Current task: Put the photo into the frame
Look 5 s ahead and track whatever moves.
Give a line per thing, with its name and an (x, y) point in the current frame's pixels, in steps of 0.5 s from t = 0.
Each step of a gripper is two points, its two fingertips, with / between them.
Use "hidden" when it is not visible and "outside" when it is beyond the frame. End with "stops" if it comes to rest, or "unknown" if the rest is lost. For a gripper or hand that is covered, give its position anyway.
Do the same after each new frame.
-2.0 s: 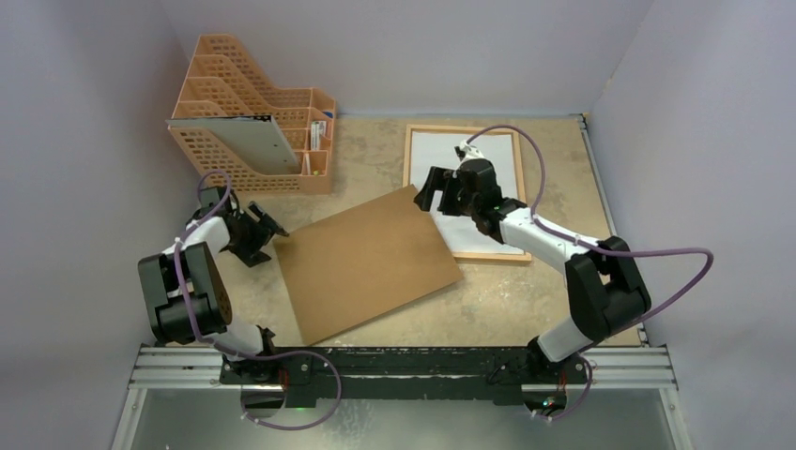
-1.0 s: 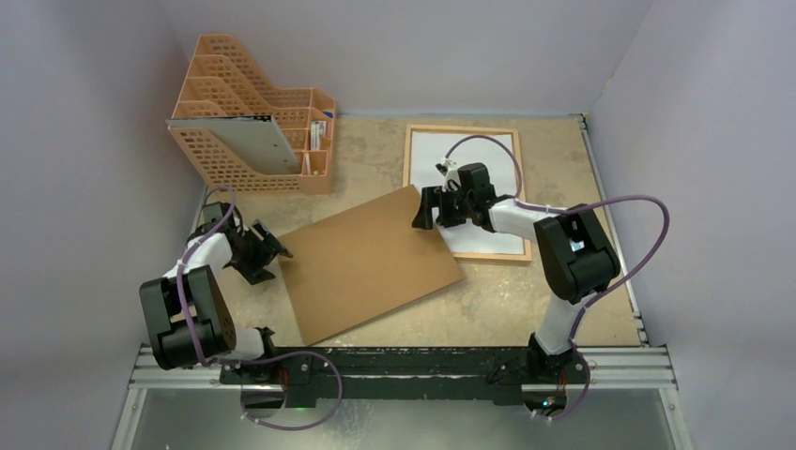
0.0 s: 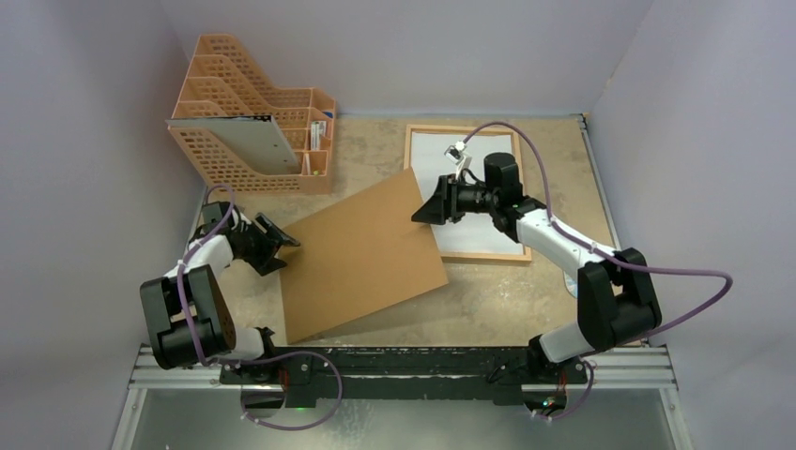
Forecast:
brown backing board: (357, 255) (350, 265) (345, 261) (364, 244) (380, 230) (386, 225) (385, 223) (383, 221) (380, 211) (365, 173) (348, 177)
robot's left gripper: (286, 262)/(298, 242) (291, 256)/(301, 237) (289, 243)/(302, 226) (319, 201)/(339, 206) (374, 224)/(390, 247) (399, 262)/(409, 292) (387, 252)/(398, 267) (386, 253)/(388, 255) (381, 242)/(384, 244) (365, 171)/(368, 172) (346, 148)/(350, 149)
robot's right gripper: (412, 218)/(418, 215) (409, 232)/(413, 232) (410, 225)/(410, 225) (431, 203)/(431, 203) (446, 194)/(446, 194) (450, 190)/(450, 190) (451, 190)/(451, 190) (450, 185)/(453, 193) (468, 158)/(475, 177) (471, 172)/(486, 183) (409, 195)/(428, 198)

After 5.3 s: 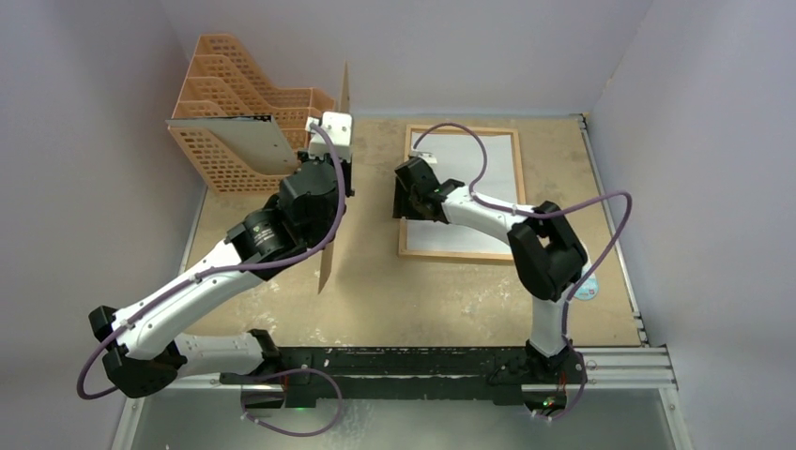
brown backing board: (336, 179) (332, 184) (328, 189) (327, 192) (327, 193) (331, 180) (352, 156) (396, 138) (425, 127) (435, 122) (435, 127)
wooden picture frame: (465, 193) (465, 193) (464, 194) (452, 206) (437, 221) (430, 227) stops
robot's left gripper: (334, 149)/(338, 150) (328, 160)/(332, 160) (327, 163)/(331, 163) (327, 165)/(331, 166) (326, 167)/(330, 167) (327, 148)/(331, 149) (346, 122)/(349, 123) (389, 106)/(392, 108) (396, 87)/(398, 89) (396, 83)/(398, 84) (391, 95)/(393, 96)
robot's right gripper: (399, 212)/(417, 213) (399, 223)/(409, 223) (401, 226)/(405, 226) (382, 255)/(386, 255) (358, 251)/(374, 253) (380, 216)/(401, 223) (414, 172)/(429, 180) (464, 150)/(471, 154) (471, 174)/(471, 166) (476, 181)/(475, 169) (474, 183)/(466, 180)

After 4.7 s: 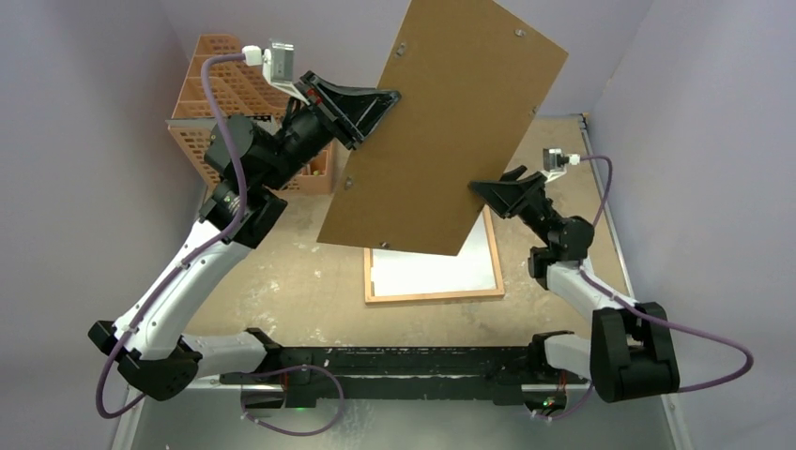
brown backing board: (439, 123) (430, 130) (433, 129) (435, 120) (431, 127) (425, 152) (429, 181) (434, 201) (433, 206) stops
robot's left gripper: (395, 88)/(397, 89) (379, 95)/(381, 96) (352, 91)/(353, 92) (338, 91)/(340, 92) (329, 98)/(331, 98) (292, 153)/(333, 141) (324, 199)/(362, 196) (337, 221)/(366, 214) (348, 228)/(365, 224) (362, 226)/(366, 225) (363, 224)/(366, 223)
robot's right gripper: (472, 181)/(467, 175) (477, 183)/(469, 177) (496, 190)/(494, 183) (498, 169)/(496, 164) (500, 163)/(500, 163) (489, 161)/(489, 161) (468, 179)/(468, 179) (470, 186)/(470, 186) (465, 194)/(465, 194) stops

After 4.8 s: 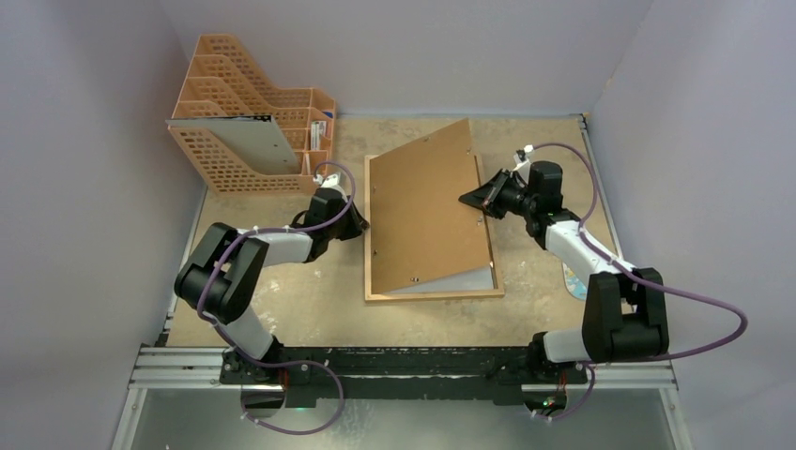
brown backing board: (428, 209) (430, 210) (429, 210) (431, 215) (432, 221) (432, 224) (432, 224) (430, 230) (428, 236) stops
robot's left gripper: (363, 225)/(367, 224) (363, 224)/(366, 223) (363, 224)/(366, 223) (363, 224)/(366, 223) (363, 224)/(365, 223) (360, 225)/(366, 224) (366, 229)/(371, 227) (361, 236)/(363, 236) (355, 256)/(364, 254) stops
robot's right gripper: (460, 198)/(460, 198) (462, 199)/(462, 199) (461, 199)/(461, 199) (460, 196)/(477, 207) (467, 205)/(488, 214) (478, 204)/(502, 213) (473, 222)/(491, 228) (473, 234)/(491, 240) (449, 213)/(462, 217) (387, 260)/(394, 262) (369, 264)/(375, 266)

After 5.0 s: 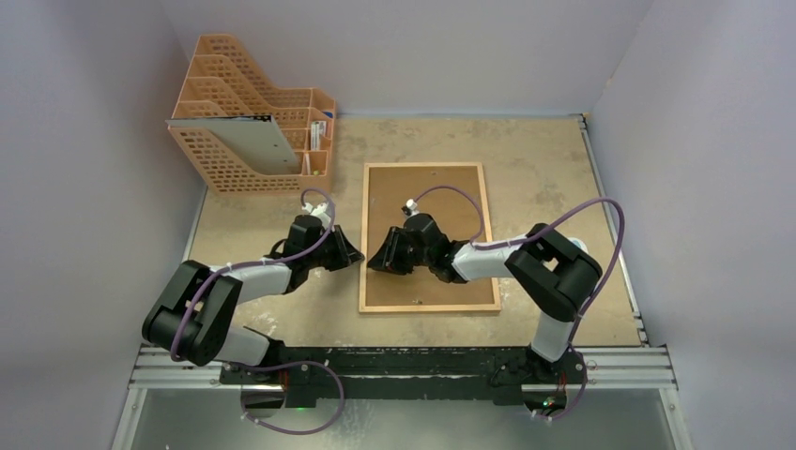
robot's left gripper: (361, 258)/(363, 257) (360, 258)/(363, 257) (358, 261)/(361, 261) (361, 270)/(364, 269) stops

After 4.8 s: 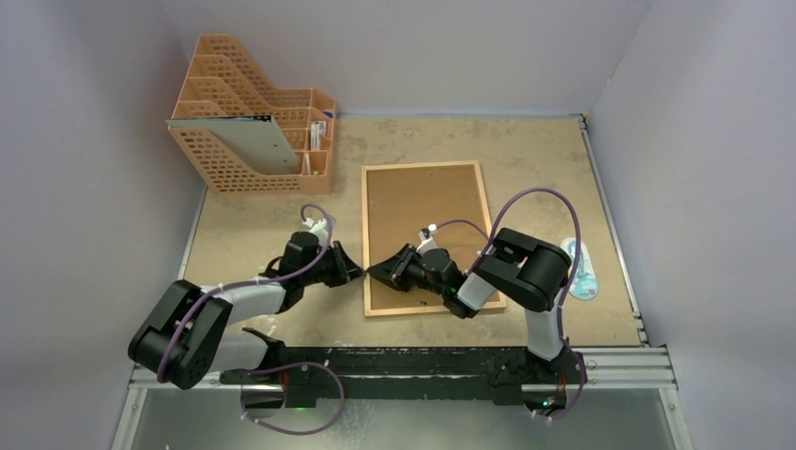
robot's left gripper: (363, 274)/(365, 273) (359, 278)/(365, 277) (363, 277)/(366, 276) (364, 276)/(366, 275) (365, 276)/(367, 275) (355, 263)/(367, 260) (353, 229)/(366, 226) (358, 223)/(364, 221) (361, 220)/(365, 219) stops
robot's right gripper: (367, 269)/(369, 271) (372, 261)/(377, 265) (370, 265)/(373, 267) (371, 264)/(373, 266) (368, 260)/(369, 262) (373, 221)/(382, 226) (376, 201)/(385, 204) (369, 199)/(375, 201) stops

